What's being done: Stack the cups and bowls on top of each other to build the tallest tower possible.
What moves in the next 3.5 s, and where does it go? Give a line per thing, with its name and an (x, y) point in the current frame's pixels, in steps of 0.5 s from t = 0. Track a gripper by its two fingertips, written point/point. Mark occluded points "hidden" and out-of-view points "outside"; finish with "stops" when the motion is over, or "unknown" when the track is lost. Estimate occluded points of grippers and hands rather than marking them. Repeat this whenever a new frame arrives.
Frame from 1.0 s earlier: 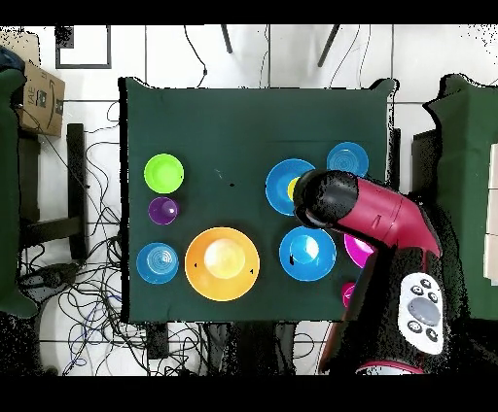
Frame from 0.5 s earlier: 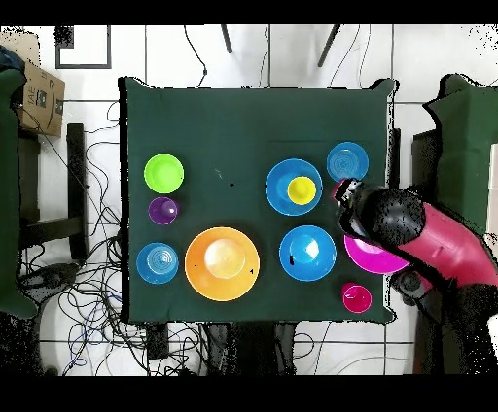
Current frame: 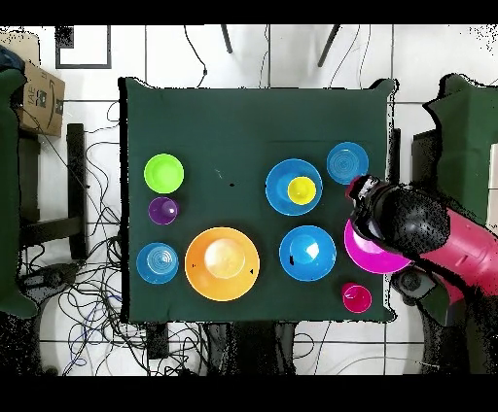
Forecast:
gripper: (360, 179)/(376, 188) (351, 169)/(368, 176) (328, 161)/(346, 167) (292, 165)/(311, 168) (275, 171)/(293, 175) (263, 180)/(281, 184) (254, 187)/(272, 191) (247, 193)/(265, 197)

